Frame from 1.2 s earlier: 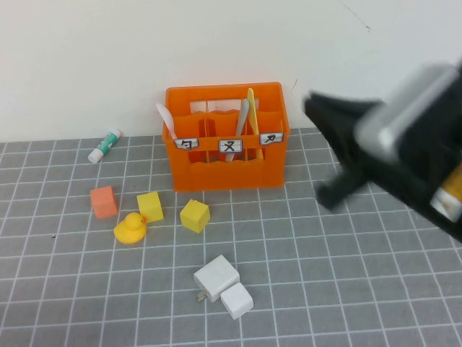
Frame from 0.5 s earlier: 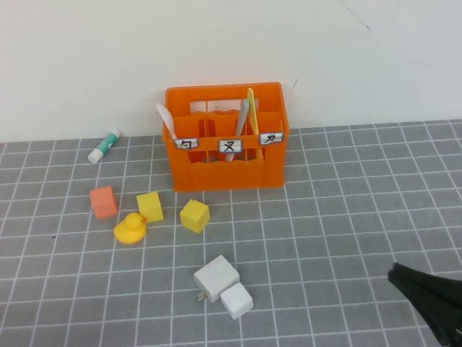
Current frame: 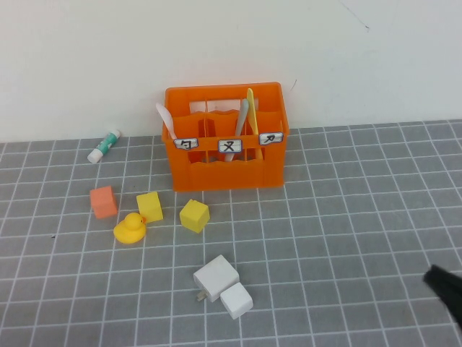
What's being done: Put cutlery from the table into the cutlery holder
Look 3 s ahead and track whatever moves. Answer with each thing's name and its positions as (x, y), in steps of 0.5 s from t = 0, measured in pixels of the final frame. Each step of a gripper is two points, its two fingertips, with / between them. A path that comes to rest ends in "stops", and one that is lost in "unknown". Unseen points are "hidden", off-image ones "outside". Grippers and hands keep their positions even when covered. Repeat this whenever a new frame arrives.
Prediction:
robot's right gripper: (425, 282)/(425, 282) outside outside outside outside outside outside

